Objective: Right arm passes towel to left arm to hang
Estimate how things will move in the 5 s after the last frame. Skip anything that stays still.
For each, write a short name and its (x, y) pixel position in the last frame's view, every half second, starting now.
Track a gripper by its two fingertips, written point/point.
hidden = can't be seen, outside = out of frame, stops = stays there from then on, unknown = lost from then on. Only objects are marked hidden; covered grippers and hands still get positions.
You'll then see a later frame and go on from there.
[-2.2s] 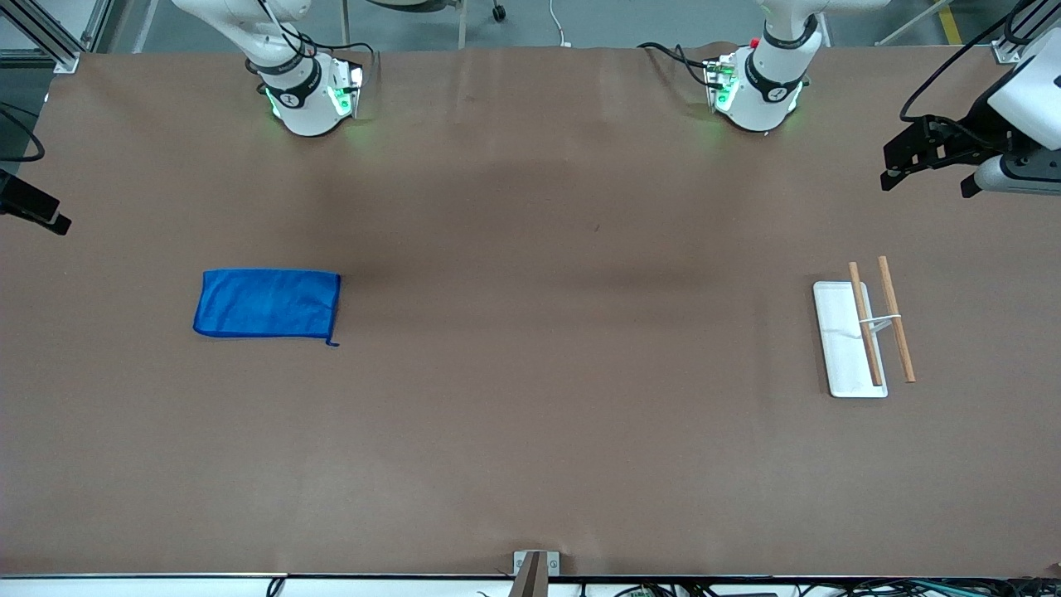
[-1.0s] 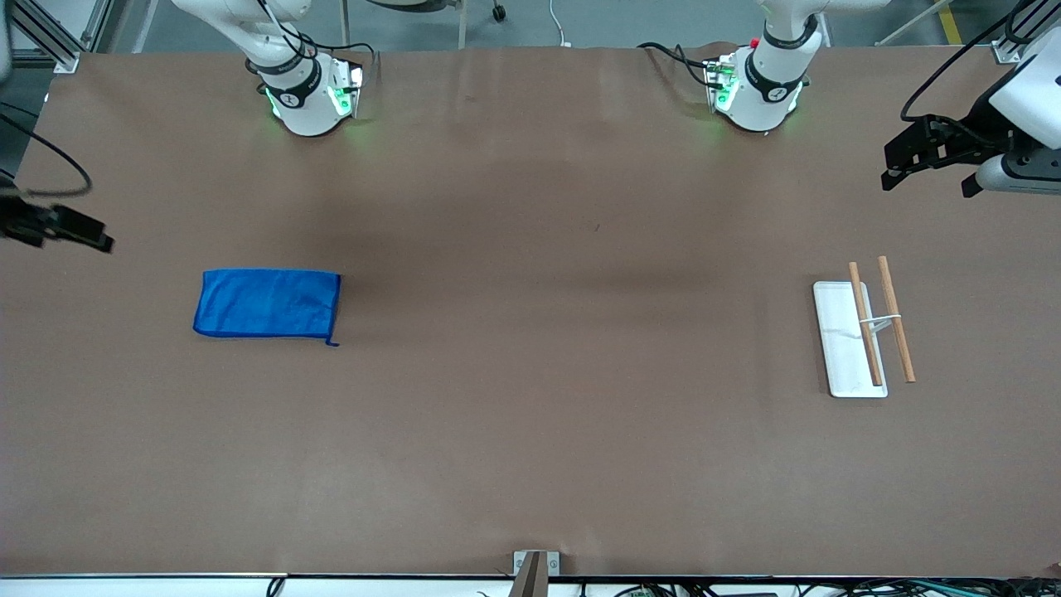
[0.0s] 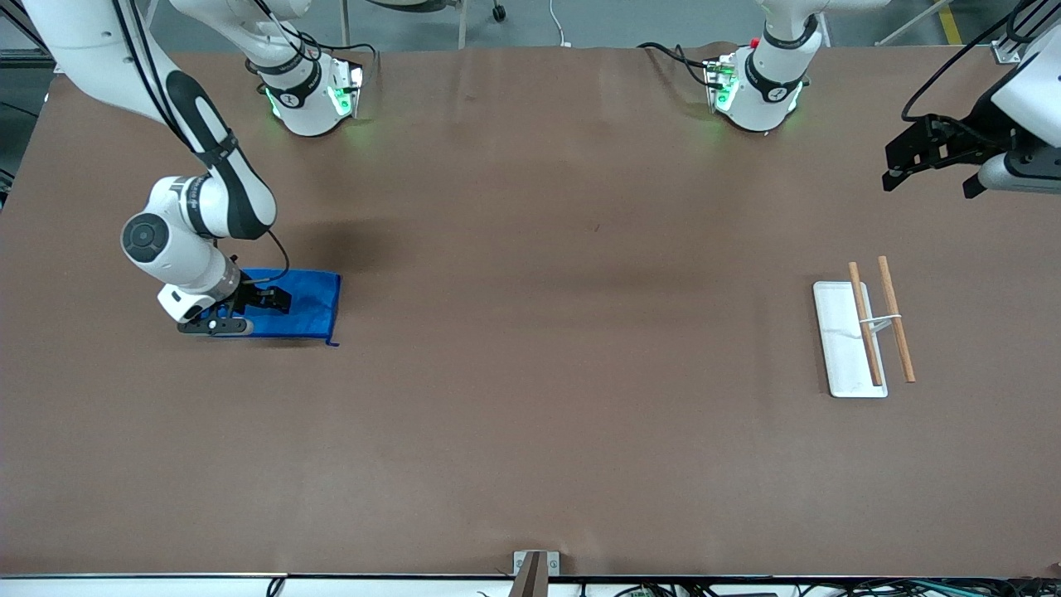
blue towel: (269, 303) (269, 304) (267, 307) (269, 310) (277, 309) (390, 299) (517, 278) (604, 235) (636, 218) (644, 213) (652, 209)
robot's left gripper: (888, 185)/(962, 191) (895, 175)/(970, 182) (889, 177)/(964, 184) (885, 181)/(960, 188) (884, 181)/(958, 189) (877, 181)/(950, 189) (804, 162)/(861, 189) (719, 140)/(745, 181) (688, 161)/(696, 200) (686, 180)/(681, 221) (686, 204)/(676, 242)
robot's right gripper: (241, 310)/(282, 309) (246, 305)/(286, 303) (257, 304)/(272, 304) (251, 306)/(252, 306) (260, 299)/(262, 299) (365, 287)/(367, 287) (519, 252)/(521, 252) (615, 206)/(616, 205) (653, 182)/(655, 181) (658, 180)/(659, 179) (663, 178)/(664, 177)

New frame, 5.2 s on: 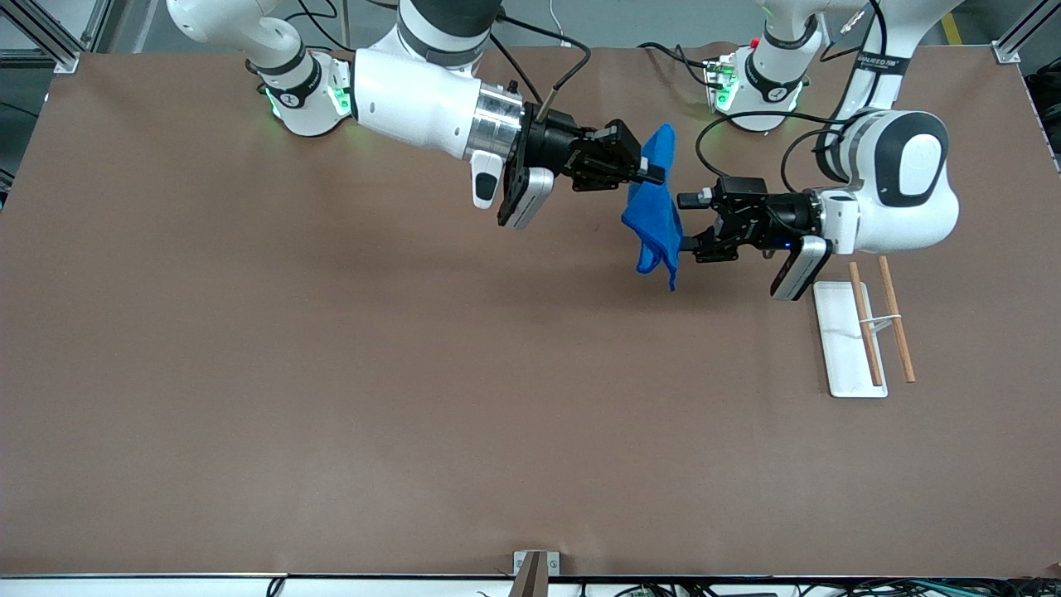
blue towel: (655, 207) (655, 207) (656, 209) (657, 211) (656, 215) (650, 281) (689, 260) (803, 281) (883, 299) (922, 311) (890, 317)
robot's left gripper: (680, 203)/(669, 242) (675, 205)/(661, 245) (679, 212)/(664, 250) (667, 227)/(664, 236) (668, 230)/(667, 232) (670, 226)/(669, 227) (700, 238)/(701, 239) (813, 264)/(814, 264) (932, 285)/(933, 285) (995, 314)/(996, 314) (989, 329)/(1000, 322)
robot's right gripper: (663, 178)/(664, 177) (663, 178)/(665, 177) (664, 178)/(665, 176) (664, 177)/(665, 176) (664, 178)/(666, 175) (598, 242)/(625, 222) (440, 334)/(475, 323) (256, 342)/(296, 343) (76, 268)/(128, 277) outside/(45, 216) outside/(46, 193)

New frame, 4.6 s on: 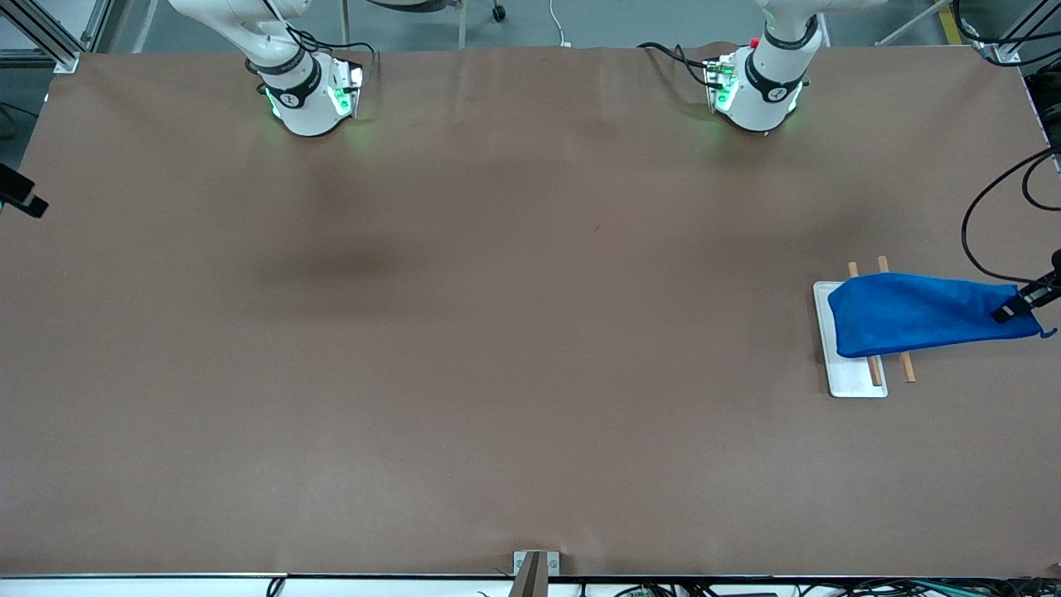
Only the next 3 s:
blue towel: (922, 312) (886, 317) (870, 320) stops
robot's left gripper: (997, 318)/(998, 317) (989, 330)/(1003, 322) (993, 334)/(1035, 321) (946, 264)/(1009, 267) (948, 180)/(1023, 184) (951, 200)/(1028, 205) (955, 202)/(1031, 206)
robot's right gripper: outside/(41, 211) outside/(48, 193) stops

